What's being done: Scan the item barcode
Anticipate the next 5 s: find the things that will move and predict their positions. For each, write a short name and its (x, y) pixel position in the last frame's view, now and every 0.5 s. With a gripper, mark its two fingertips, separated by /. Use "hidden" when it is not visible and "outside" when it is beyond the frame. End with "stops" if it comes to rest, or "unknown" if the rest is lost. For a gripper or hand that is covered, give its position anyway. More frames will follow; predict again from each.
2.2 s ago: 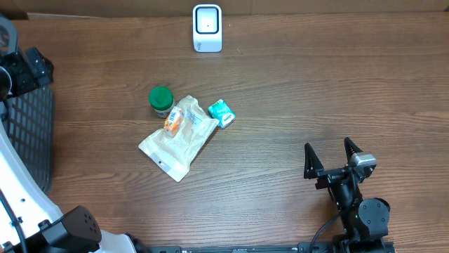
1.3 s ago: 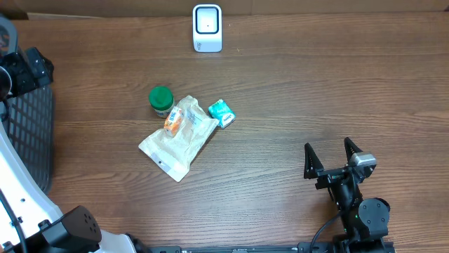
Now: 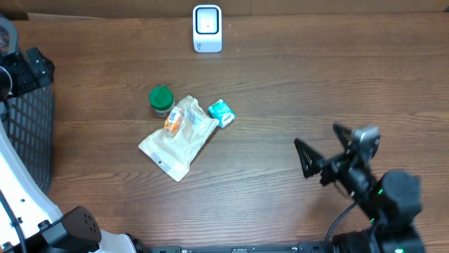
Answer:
orange tissue pack: (173, 121) (173, 121) (173, 121) (173, 121) hidden hidden hidden hidden (282, 132) (282, 135) (282, 137)
beige snack pouch: (180, 138) (180, 138) (180, 138) (181, 139) (185, 140) (189, 141) stops
robot's right gripper: (297, 138)/(331, 122) (230, 106)/(256, 92) (173, 116)/(196, 115) (166, 118)/(191, 117) (166, 128)/(185, 127) (188, 125)/(190, 124) (273, 107)/(276, 106) (249, 125)/(272, 121) (272, 118)/(288, 119) (272, 128)/(284, 126) (281, 132)/(282, 132)

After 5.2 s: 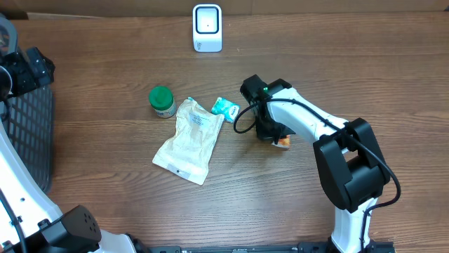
orange tissue pack: (282, 138) (240, 129) (252, 135) (263, 141) (271, 146) (263, 148) (255, 137) (247, 127) (243, 101) (245, 53) (253, 33)
robot's right gripper: (278, 136)/(278, 136) (240, 132)/(241, 132) (256, 139)/(265, 142) (277, 131)/(288, 136) (292, 154)/(292, 154) (270, 136)/(270, 136) (269, 147)/(280, 148) (272, 156)/(272, 156) (241, 90)/(241, 90) (250, 61)/(250, 61) (234, 86)/(234, 86)

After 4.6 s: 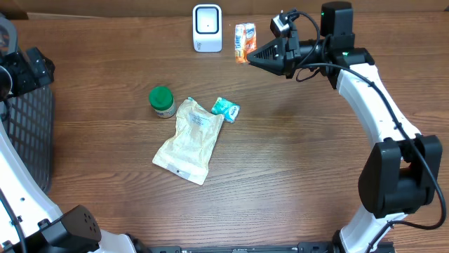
orange tissue pack: (245, 43) (255, 30) (263, 20) hidden hidden hidden hidden (279, 27) (308, 69) (334, 108) (338, 115)
robot's right gripper: (247, 61)/(247, 61) (239, 90)/(240, 90) (283, 22)/(283, 22) outside (231, 16)/(231, 16) (219, 24)/(219, 24) (214, 33)/(214, 33) (244, 17)/(245, 17) (324, 92)/(324, 92) (326, 112)/(348, 123) (273, 65)/(299, 68)

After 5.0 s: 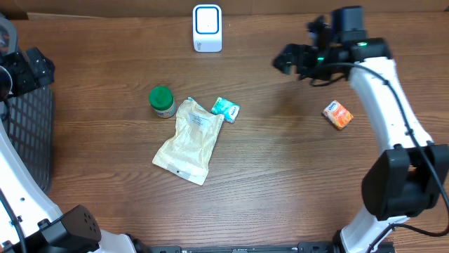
teal tissue pack: (225, 110) (225, 110) (225, 110) (225, 110) (223, 109) (240, 82) (245, 59) (232, 63) (226, 37) hidden hidden
robot's right gripper: (273, 65)/(299, 68) (233, 82)/(250, 81) (235, 97)/(244, 98) (232, 105)/(240, 105) (233, 111)/(234, 111) (246, 92)/(246, 92) (252, 67)/(252, 67) (244, 69)/(244, 69) (235, 61)/(235, 61) outside (226, 18)/(226, 18)

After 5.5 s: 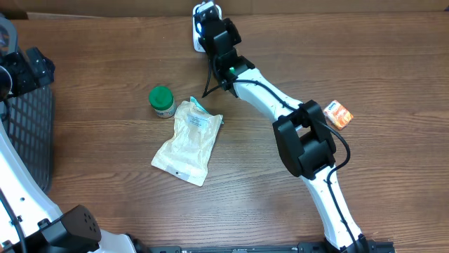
teal tissue pack: hidden hidden hidden (301, 102) (317, 120) stops
beige snack pouch: (188, 143) (188, 143) (188, 143) (188, 143) (188, 143) (188, 143) (185, 143) (188, 141) (229, 138) (270, 135) (280, 135)
light blue wipes packet: (201, 118) (201, 118) (201, 118) (201, 118) (201, 118) (201, 118) (203, 117) (209, 115) (214, 117) (219, 118) hidden
robot's right gripper: (218, 22)/(218, 22) (214, 30)/(214, 30) (244, 46)/(244, 46) (313, 107)/(313, 108) (296, 105)/(323, 117) (223, 124)/(245, 128) (192, 142)/(211, 145) (201, 141)/(202, 141) (222, 113)/(222, 113) (289, 119)/(289, 119) (221, 145)/(248, 131)

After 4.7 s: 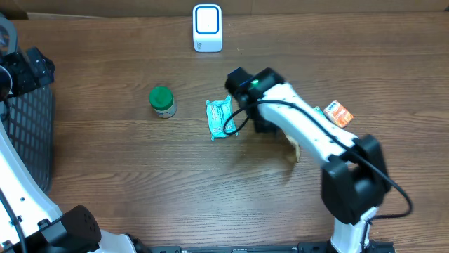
beige snack pouch: (286, 134) (278, 135) (278, 135) (276, 136) (266, 140) (259, 132) (241, 82) hidden hidden (233, 13) (231, 16)
robot's right gripper: (282, 124)/(286, 122) (206, 144)/(234, 129) (264, 106)/(294, 107) (276, 122)/(299, 125) (264, 133)/(269, 133) (266, 127)/(266, 127) (254, 62)/(254, 62) outside outside (230, 9)/(230, 9) (229, 14)/(229, 14)

